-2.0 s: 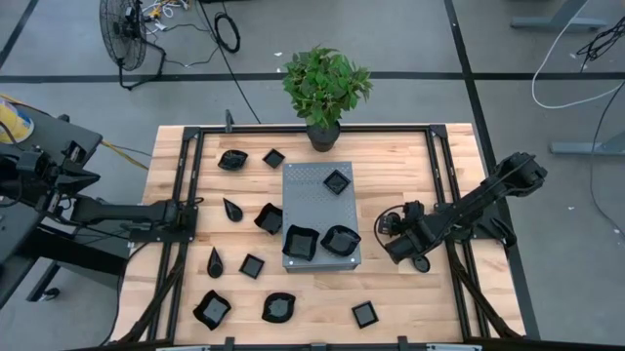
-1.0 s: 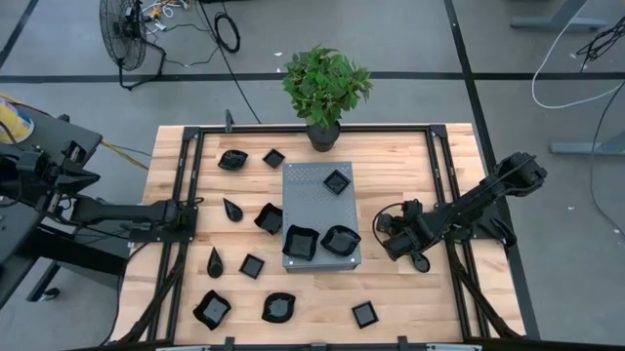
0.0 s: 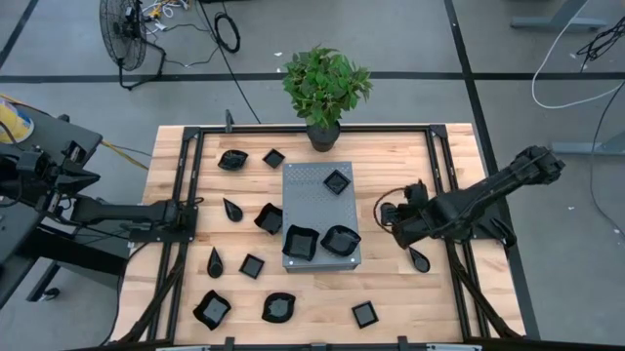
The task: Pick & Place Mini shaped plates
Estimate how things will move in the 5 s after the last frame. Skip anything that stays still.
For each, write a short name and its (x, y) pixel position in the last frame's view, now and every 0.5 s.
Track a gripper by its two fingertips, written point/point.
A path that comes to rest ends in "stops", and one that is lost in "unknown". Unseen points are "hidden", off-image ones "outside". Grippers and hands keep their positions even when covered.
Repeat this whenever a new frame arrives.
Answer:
black teardrop plate: (391, 214) (363, 190) (323, 190) (304, 187) stops
robot's right gripper: (397, 209)/(397, 209) (370, 185)/(370, 185) (327, 191)/(327, 191) (307, 178)/(307, 178) stops

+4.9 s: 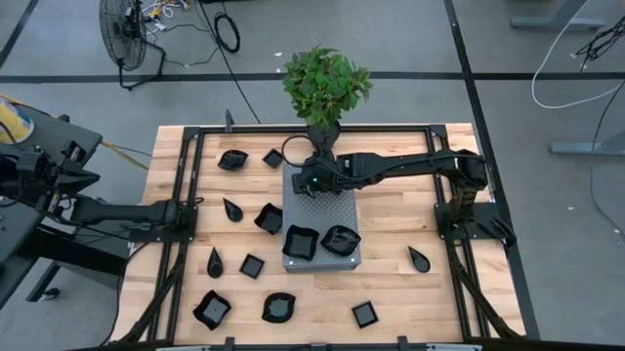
robot's right gripper: (308, 179)/(308, 179) (306, 179)/(310, 179) (307, 177)/(314, 175) (317, 184)/(323, 180) (351, 194)/(356, 188) (380, 208)/(383, 202) (387, 233)/(391, 227) (390, 272)/(394, 267) (379, 299)/(384, 294) (375, 313)/(380, 307) (372, 313)/(377, 308)

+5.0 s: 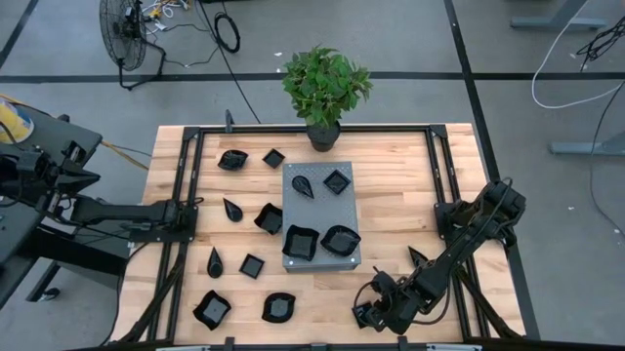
black square plate: (365, 314) (364, 316) (364, 317) (356, 308) (344, 291) (334, 269) (330, 229) (332, 197) (337, 182) stops
robot's right gripper: (372, 313)/(377, 308) (369, 317)/(374, 312) (368, 319)/(371, 315) (369, 317)/(369, 317) (356, 310)/(357, 310) (342, 261)/(342, 261) (336, 214)/(336, 214) (340, 192)/(340, 192) (348, 173)/(348, 173) (342, 177)/(342, 177) (343, 173)/(343, 173)

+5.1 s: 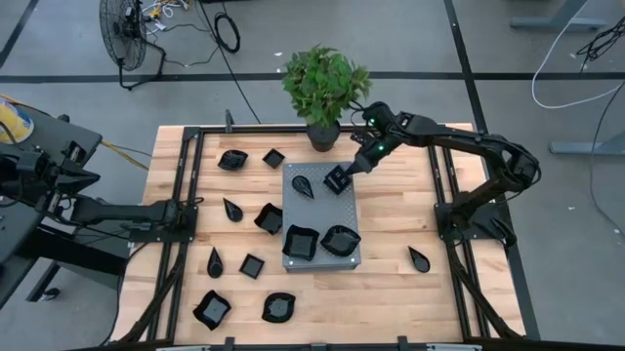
robot's right gripper: (345, 174)/(345, 174) (345, 175)/(346, 175) (346, 174)/(347, 173) (368, 184)/(369, 180) (386, 212)/(387, 207) (409, 233)/(409, 228) (417, 240)/(420, 234) (424, 251)/(428, 246) (416, 260)/(421, 255) (415, 251)/(418, 245) (415, 251)/(417, 245)

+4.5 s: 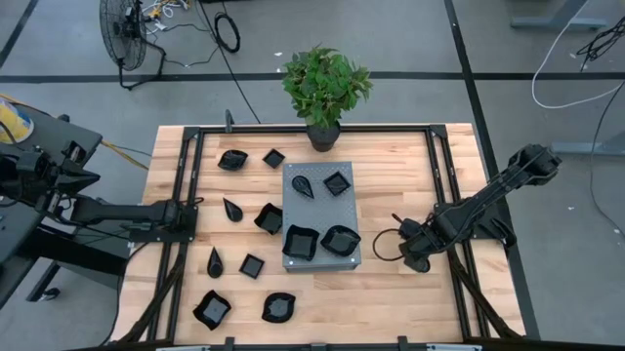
black teardrop plate: (419, 259) (419, 260) (420, 260) (420, 260) (420, 260) (420, 260) (418, 262) (413, 266) (405, 265) (388, 246) (361, 213)
robot's right gripper: (415, 251)/(418, 245) (415, 251)/(417, 245) (418, 254)/(420, 248) (418, 255)/(420, 250) (416, 258)/(420, 249) (415, 260)/(419, 252) (417, 259)/(418, 257) (413, 262)/(413, 262) (405, 261)/(405, 261) (386, 241)/(386, 241) (361, 206)/(361, 206)

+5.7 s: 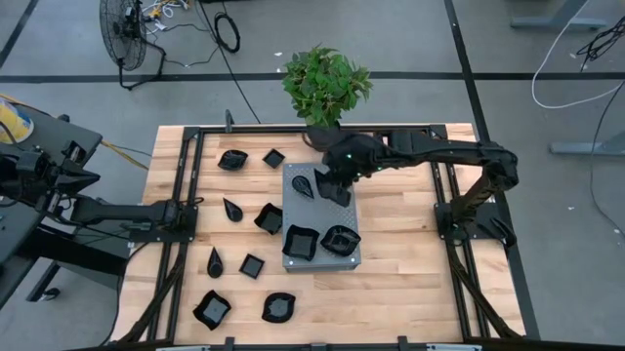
black teardrop plate: (323, 184) (312, 184) (310, 186) (315, 184) (314, 183) (299, 175) (302, 156) (309, 152) (333, 163) (368, 195) (391, 222)
robot's right gripper: (326, 178)/(326, 178) (316, 178)/(316, 178) (312, 182)/(312, 182) (317, 181)/(317, 181) (318, 178)/(318, 178) (301, 170)/(301, 170) (305, 155)/(305, 155) (305, 151)/(305, 151) (330, 150)/(330, 150) (369, 195)/(369, 195) (399, 220)/(399, 220)

